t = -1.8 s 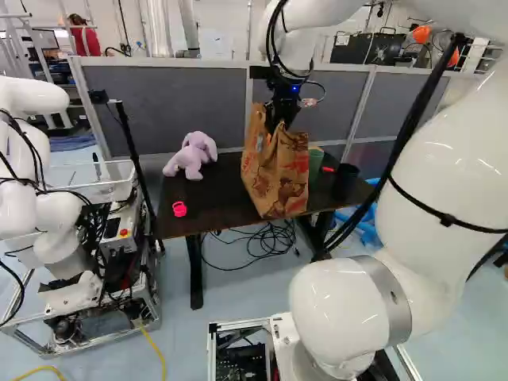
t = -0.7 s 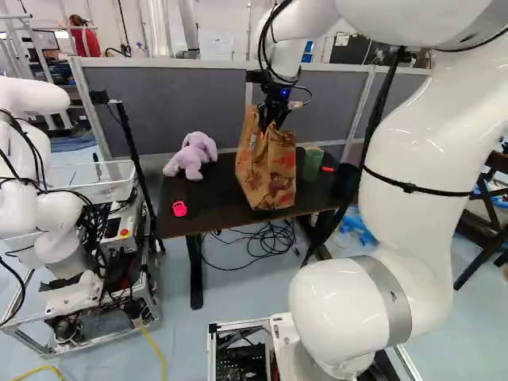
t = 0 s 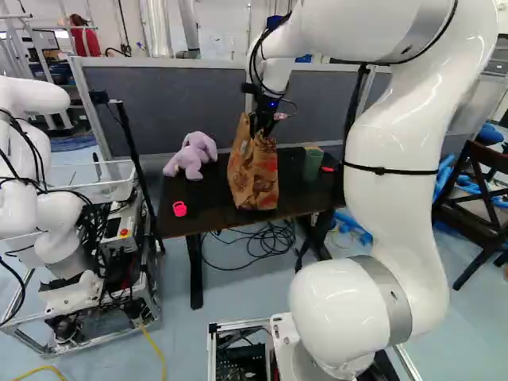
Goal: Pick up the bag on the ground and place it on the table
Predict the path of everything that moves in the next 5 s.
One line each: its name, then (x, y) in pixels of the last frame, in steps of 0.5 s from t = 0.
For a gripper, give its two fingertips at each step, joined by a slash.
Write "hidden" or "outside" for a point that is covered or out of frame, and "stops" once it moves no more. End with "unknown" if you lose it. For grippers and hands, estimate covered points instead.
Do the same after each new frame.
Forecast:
robot's right gripper: (253, 151)/(254, 151) (254, 155)/(255, 155) (248, 154)/(262, 154) (241, 150)/(270, 151) (241, 144)/(271, 145) (242, 139)/(273, 141) (242, 133)/(275, 135) (243, 128)/(276, 130) stops

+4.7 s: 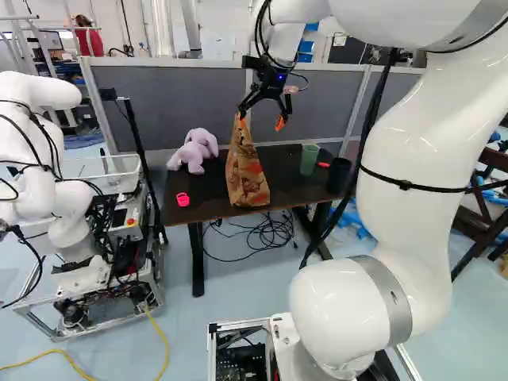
brown paper bag: (246, 168) (245, 162) (245, 157) (245, 153) stops
robot's right gripper: (243, 128)/(276, 130) (243, 128)/(276, 130) (243, 128)/(276, 130) (243, 128)/(276, 130) (243, 128)/(276, 130) (243, 128)/(276, 131) (244, 131)/(276, 133) (246, 136)/(278, 136) (248, 141)/(280, 141) (252, 148)/(283, 147) (256, 155)/(287, 154)

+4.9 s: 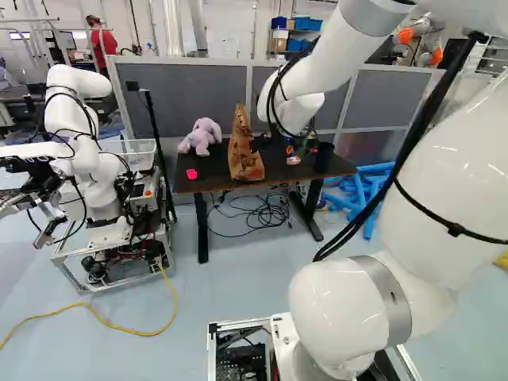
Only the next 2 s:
robot's right gripper: (255, 153)/(286, 152) (258, 159)/(290, 158) (260, 164)/(293, 163) (262, 168)/(295, 166) (262, 170)/(297, 169)

